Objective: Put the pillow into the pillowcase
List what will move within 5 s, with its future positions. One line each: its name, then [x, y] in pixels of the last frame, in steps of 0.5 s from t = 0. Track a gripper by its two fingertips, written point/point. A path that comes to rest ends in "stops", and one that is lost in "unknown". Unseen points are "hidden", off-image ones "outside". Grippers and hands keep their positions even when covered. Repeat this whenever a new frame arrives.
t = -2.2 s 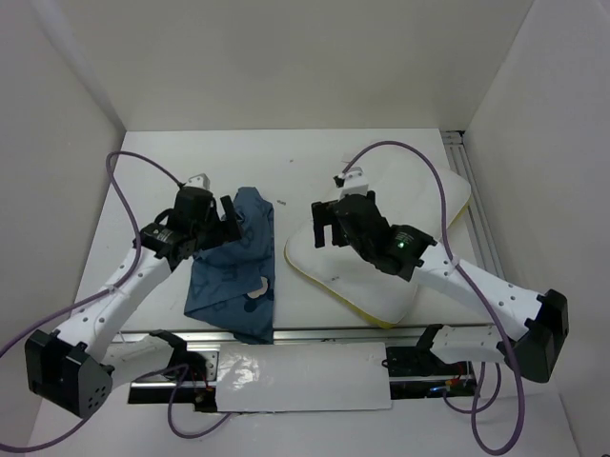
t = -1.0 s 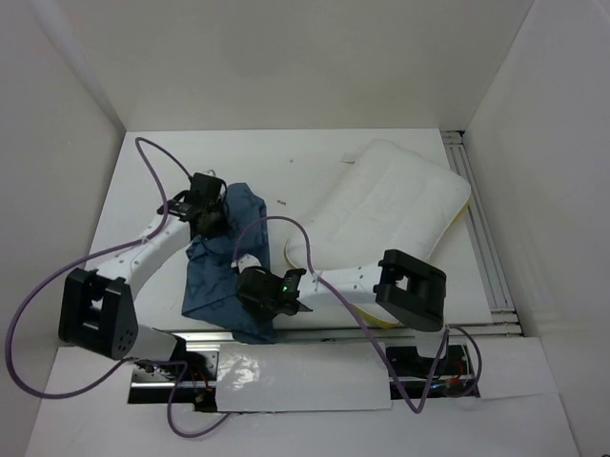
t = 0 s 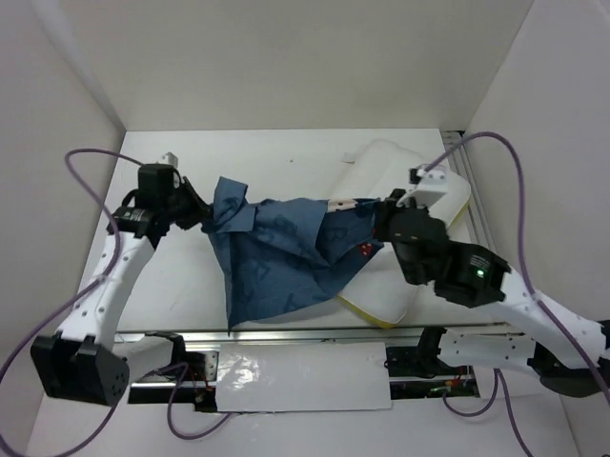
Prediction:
blue cartoon pillowcase: [283, 250] [286, 265] [293, 261] [294, 261] [294, 261] [296, 252] [301, 233] [316, 183] [306, 171] [252, 143] [201, 78]
robot's left gripper: [212, 211]/[212, 211] [203, 248]/[229, 232] [220, 243]/[247, 232] [241, 223]/[270, 218] [256, 227]/[277, 227] [261, 228]/[261, 228] [218, 189]/[218, 189] [128, 117]/[128, 117] [107, 84]/[107, 84] [157, 51]/[157, 51] [116, 88]/[116, 88]
robot's right gripper: [377, 201]/[377, 201] [395, 212]/[395, 212] [375, 202]/[406, 207] [347, 202]/[379, 203] [330, 222]/[361, 221] [335, 226]/[335, 226] [371, 175]/[371, 175] [500, 55]/[500, 55] [465, 31]/[465, 31] [338, 21]/[338, 21] [364, 48]/[365, 48]

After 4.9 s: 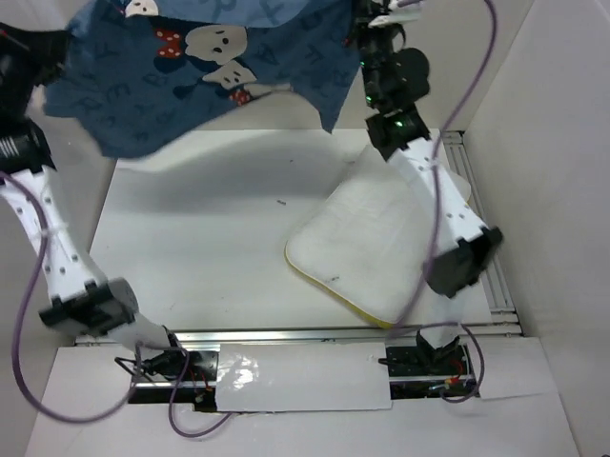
blue cartoon pillowcase: [193, 59] [230, 155] [235, 210] [234, 211] [239, 211] [257, 210] [278, 211] [276, 212] [269, 218] [266, 235] [235, 249]
white pillow with yellow edge: [379, 230] [379, 230] [379, 230] [379, 230] [385, 233] [402, 239] [408, 241] stops
robot's left gripper: [68, 31]/[68, 31] [167, 229]/[186, 211] [154, 237]/[177, 215] [174, 220]/[195, 199] [180, 192]/[202, 174] [182, 193]/[206, 180] [160, 190]/[184, 176] [188, 180]/[207, 171] [189, 200]/[189, 200] [202, 259]/[202, 259] [191, 256]/[194, 253]
robot's right gripper: outside [352, 198]/[367, 194] [372, 187]/[406, 189] [358, 190]/[390, 191] [347, 192]/[365, 192] [398, 188]/[398, 188] [411, 190]/[415, 191] [348, 159]/[374, 158] [310, 183]/[331, 179] [243, 189]/[259, 183] [180, 250]/[194, 237]

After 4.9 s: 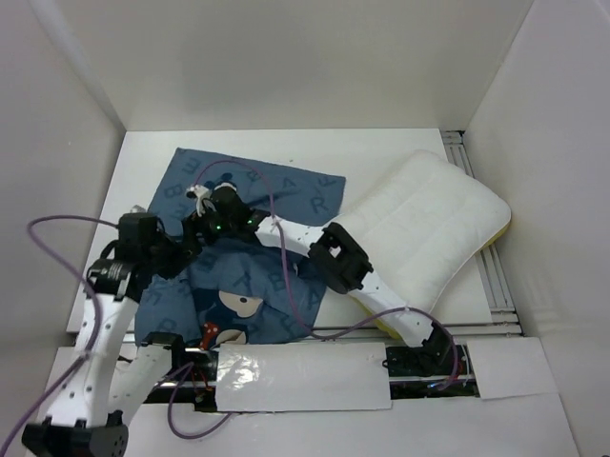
blue cartoon pillowcase: [235, 249] [232, 248] [232, 248] [230, 248] [225, 248] [204, 246] [193, 246] [192, 245] [191, 244] [214, 234] [234, 234]
robot's left gripper: [194, 258]/[195, 256] [184, 238]/[211, 217] [244, 199]/[273, 198] [250, 206]/[276, 208] [251, 197]/[251, 197] [161, 187]/[161, 187] [170, 186]/[170, 186] [163, 187]/[163, 187] [162, 191]/[162, 191] [163, 210]/[163, 210] [156, 212]/[174, 188]
robot's right gripper: [180, 249]/[193, 236] [255, 160]/[284, 155] [311, 216]/[343, 212] [341, 207]/[375, 208] [350, 203]/[384, 206] [326, 212]/[358, 207] [278, 251]/[304, 238] [275, 268]/[302, 256] [290, 243]/[290, 243] [302, 170]/[302, 170] [291, 152]/[308, 149]

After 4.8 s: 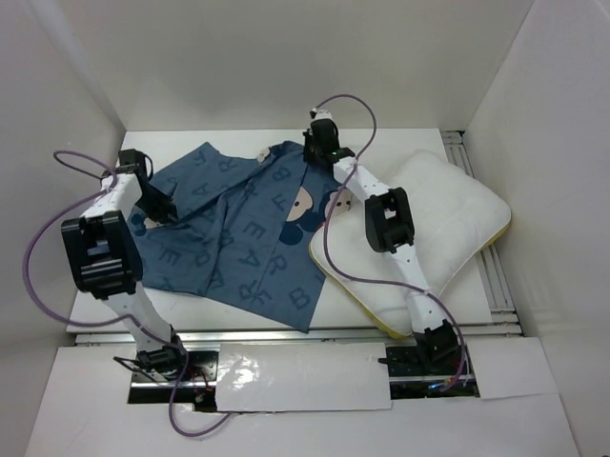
blue cartoon pillowcase: [234, 234] [233, 234] [232, 234] [231, 234] [217, 240] [205, 245] [205, 245] [205, 245] [207, 245] [208, 245] [213, 245]
white pillow with yellow edge: [408, 241] [408, 241] [408, 241] [408, 241] [407, 234] [407, 227] [407, 227] [407, 227] [406, 213] [400, 190] [404, 183]
robot's left gripper: [171, 221]/[174, 218] [163, 196]/[185, 175] [189, 186]/[213, 173] [206, 188]/[206, 188] [143, 207]/[143, 207] [145, 221]/[145, 221] [198, 167]/[217, 158] [246, 209]/[264, 206] [258, 209]/[278, 206] [293, 211]/[310, 209] [315, 223]/[331, 223]
robot's right gripper: [305, 154]/[305, 154] [270, 169]/[298, 159] [275, 259]/[303, 247] [273, 259]/[301, 249] [284, 233]/[303, 229] [281, 217]/[302, 211] [271, 197]/[301, 187] [335, 258]/[366, 247] [364, 238]/[364, 238] [375, 174]/[375, 174] [380, 172]/[380, 172]

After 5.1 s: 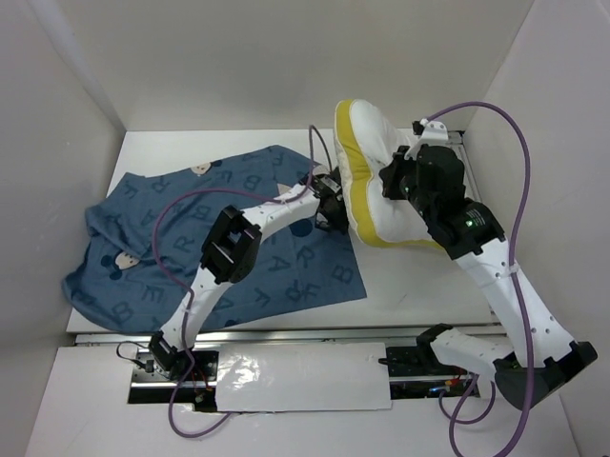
blue cartoon pillowcase: [214, 245] [231, 249] [232, 249] [232, 249] [232, 249] [232, 249] [232, 249] [232, 249] [232, 249] [230, 248] [224, 246]
white pillow with yellow edge: [405, 182] [413, 180] [418, 179] [425, 187] [426, 190] [426, 193] [426, 195] [426, 195] [425, 199] [411, 227] [399, 238]
robot's left gripper: [329, 232]/[344, 234] [341, 254]/[357, 259] [295, 228]/[313, 231] [295, 238]/[312, 241] [298, 246]/[308, 248] [303, 246]/[304, 246] [299, 245]/[314, 247] [300, 247]/[304, 247] [301, 242]/[301, 242] [296, 228]/[296, 228] [291, 223]/[291, 223]
robot's right gripper: [383, 171]/[383, 171] [394, 167]/[394, 167] [394, 167]/[394, 167] [401, 177]/[401, 177] [401, 183]/[401, 183] [399, 186]/[399, 186] [398, 189]/[398, 189] [399, 189]/[399, 189] [396, 192]/[396, 192] [367, 230]/[367, 230] [341, 270]/[341, 270]

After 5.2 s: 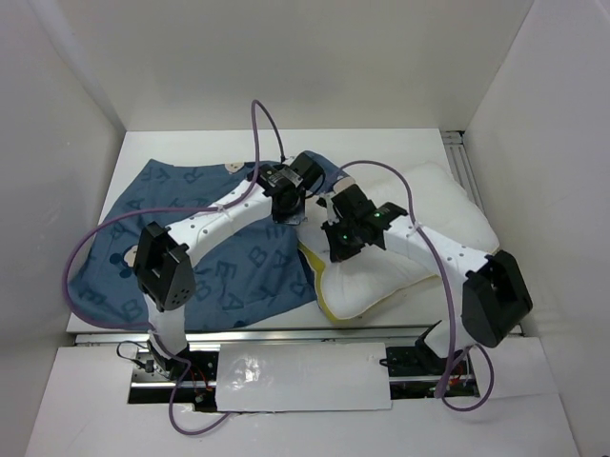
blue cartoon pillowcase: [221, 246] [218, 247] [215, 248] [214, 248] [211, 249] [211, 252] [210, 253] [200, 257] [193, 260] [193, 256] [202, 233]
white pillow with yellow edge: [394, 241] [387, 216] [381, 203] [378, 209] [376, 215] [376, 217] [378, 219] [373, 245] [364, 264] [360, 260] [374, 213]
robot's left gripper: [292, 222]/[292, 222] [290, 215]/[290, 215] [290, 230]/[290, 230] [281, 210]/[281, 210] [272, 219]/[272, 219] [268, 232]/[268, 232] [263, 229]/[263, 229] [259, 217]/[259, 217] [260, 214]/[260, 214] [261, 209]/[261, 209] [277, 246]/[277, 246]
robot's right gripper: [332, 259]/[332, 259] [314, 218]/[314, 218] [321, 188]/[321, 188] [298, 216]/[298, 216] [301, 234]/[317, 233] [294, 184]/[321, 172] [290, 199]/[290, 199] [300, 206]/[300, 206] [289, 261]/[289, 261] [268, 255]/[268, 255] [311, 163]/[311, 163]

